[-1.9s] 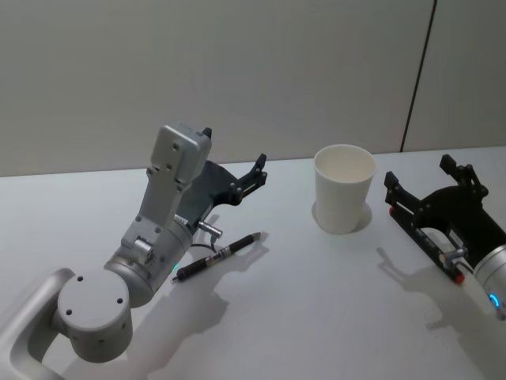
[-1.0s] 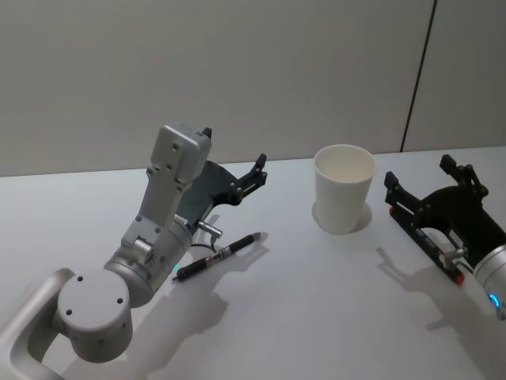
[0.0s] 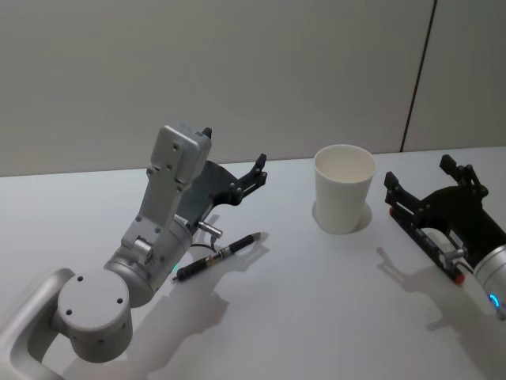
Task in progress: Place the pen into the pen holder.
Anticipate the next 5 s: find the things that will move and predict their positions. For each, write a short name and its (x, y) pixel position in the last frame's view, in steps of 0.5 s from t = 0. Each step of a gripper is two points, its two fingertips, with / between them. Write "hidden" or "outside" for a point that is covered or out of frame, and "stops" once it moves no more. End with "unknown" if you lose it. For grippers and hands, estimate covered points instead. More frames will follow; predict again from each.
robot's right gripper: (389, 176)/(442, 159) (405, 180)/(459, 164) (437, 190)/(493, 175) (462, 203)/outside (468, 196)/outside (452, 190)/(504, 181) (433, 192)/(484, 184) (418, 207)/(467, 196) (406, 216)/(453, 204) (393, 230)/(439, 217) (388, 236)/(434, 223)

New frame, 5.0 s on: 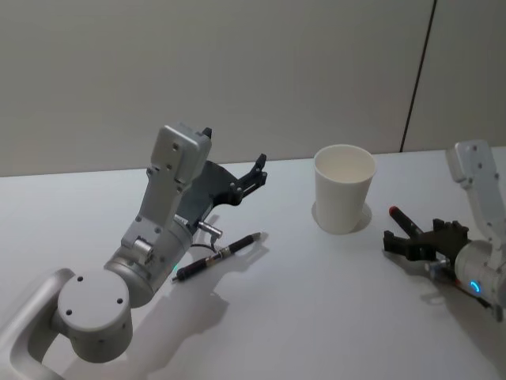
robot's right gripper: (388, 236)/(434, 223) (392, 237)/(439, 226) (395, 238)/(442, 227) (396, 239)/(442, 228) (397, 239)/(444, 228) (397, 239)/(442, 229) (398, 238)/(439, 229) (399, 236)/(436, 228) (400, 234)/(432, 227) (401, 233)/(426, 227) (404, 230)/(413, 228)

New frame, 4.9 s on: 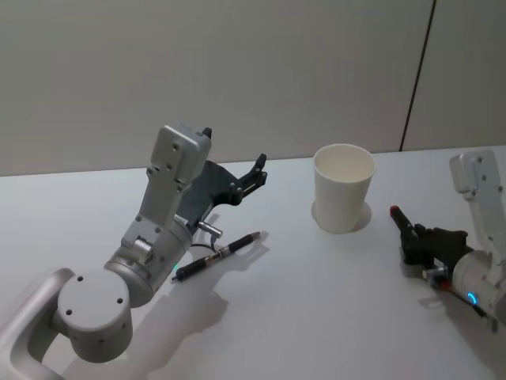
black marker with red ends: (420, 247) (419, 241) (423, 208) (422, 153) (410, 103) (395, 85) (374, 89) (354, 96) (342, 105) (332, 112) (327, 140)
robot's right gripper: (405, 231)/(414, 228) (403, 227)/(412, 225) (410, 191)/(419, 190) (412, 134)/(421, 132) (400, 76)/(408, 74) (382, 67)/(390, 65) (361, 72)/(369, 68) (341, 81)/(349, 76) (330, 92)/(337, 88) (319, 98)/(326, 93) (314, 102)/(323, 96)

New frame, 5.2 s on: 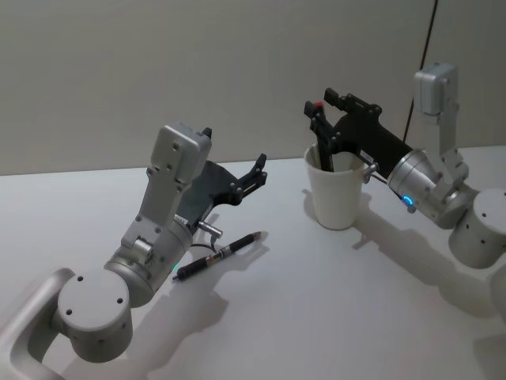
black marker with red ends: (325, 157) (333, 161) (341, 165) stops
robot's left gripper: (210, 133)/(260, 159) (210, 133)/(260, 159) (210, 133)/(261, 159) (210, 133)/(261, 159) (210, 133)/(260, 159) (210, 133)/(260, 159) (210, 133)/(261, 159) (210, 133)/(260, 159) (213, 135)/(263, 162) (209, 149)/(257, 177) (192, 168)/(237, 198)
robot's right gripper: (308, 104)/(326, 93) (299, 111)/(334, 88) (311, 108)/(352, 85) (336, 108)/(379, 87) (346, 121)/(390, 101) (365, 146)/(413, 127) (382, 167)/(434, 150) (389, 176)/(443, 159) stops

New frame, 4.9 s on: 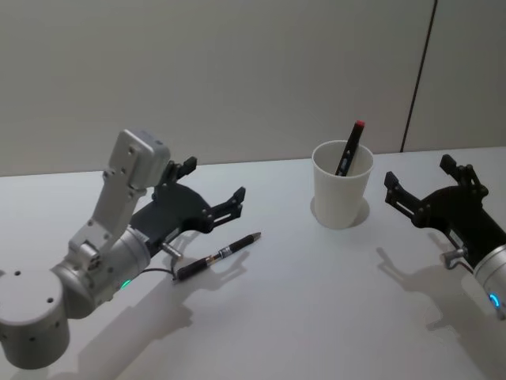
robot's left gripper: (195, 164)/(241, 193) (191, 189)/(232, 221) (195, 212)/(232, 246) (200, 229)/(234, 264) (201, 236)/(234, 270) (198, 240)/(231, 272) (195, 242)/(228, 274) (197, 246)/(229, 277) (198, 244)/(231, 274) (197, 242)/(231, 272) (203, 246)/(226, 266)

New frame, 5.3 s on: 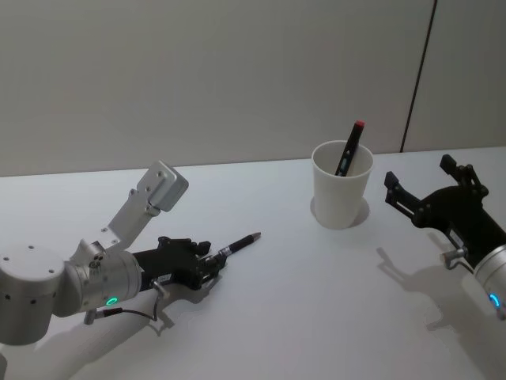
black pen with silver tip: (217, 256) (214, 252) (210, 247) (202, 199) (194, 151) (222, 137) (258, 133) (291, 131) (307, 139) (321, 147) (325, 151)
robot's left gripper: (207, 250)/(220, 262) (209, 254)/(214, 259) (204, 245)/(210, 249) (191, 202)/(197, 206) (184, 147)/(192, 150) (217, 121)/(224, 124) (261, 122)/(269, 127) (290, 127)/(297, 132) (306, 135)/(313, 140) (320, 146)/(326, 151) (324, 149)/(330, 155)

